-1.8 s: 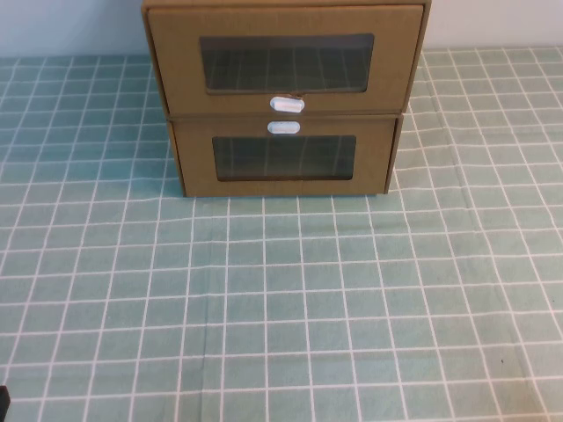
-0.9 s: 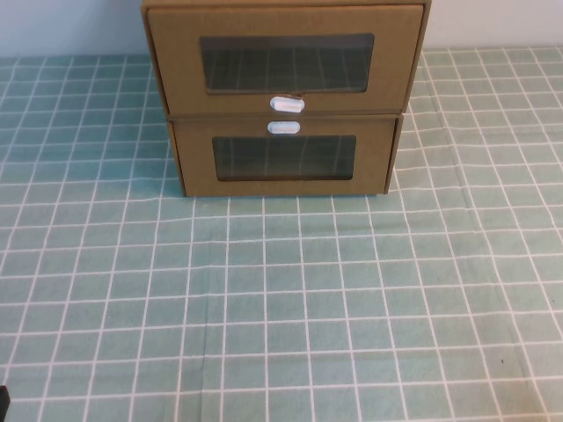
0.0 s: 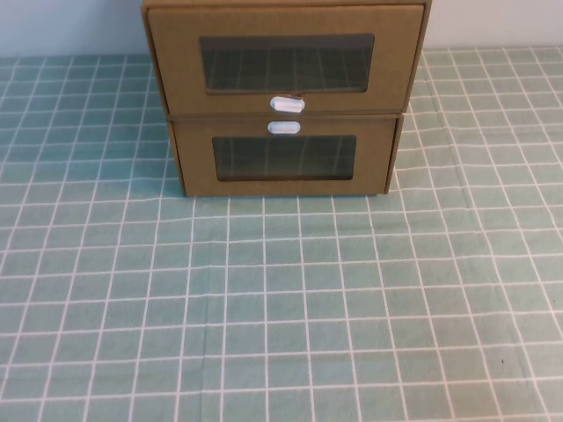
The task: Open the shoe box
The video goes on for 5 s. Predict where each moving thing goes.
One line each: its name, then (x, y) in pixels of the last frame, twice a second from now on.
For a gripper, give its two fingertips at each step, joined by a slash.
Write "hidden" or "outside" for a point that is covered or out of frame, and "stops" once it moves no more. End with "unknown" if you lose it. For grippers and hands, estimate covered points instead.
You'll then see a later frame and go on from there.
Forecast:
brown cardboard shoe box drawer: (286, 61) (286, 61) (286, 61) (286, 61) (286, 61) (289, 67) (291, 71) (291, 71) (291, 75) (297, 114) (296, 130)
right gripper: outside outside outside (426, 77)/(424, 90) (361, 95)/(358, 120) (305, 107)/(297, 139) (294, 109)/(287, 132) (291, 111)/(287, 124) (288, 119)/(286, 128) (294, 203)/(291, 212) (299, 238)/(285, 265)

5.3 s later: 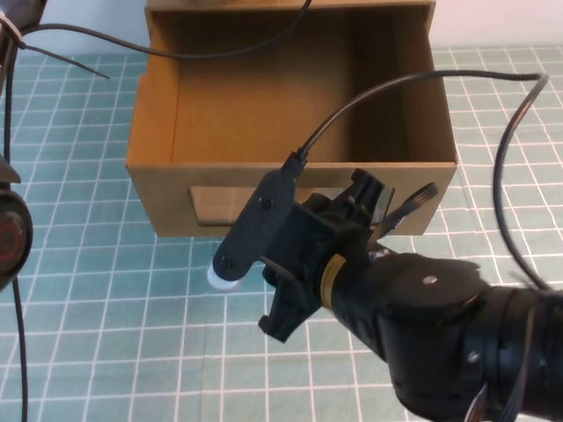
right gripper: (299, 220)/(274, 264) (299, 156)/(275, 201) (331, 7)/(313, 47) outside outside outside outside outside outside outside outside

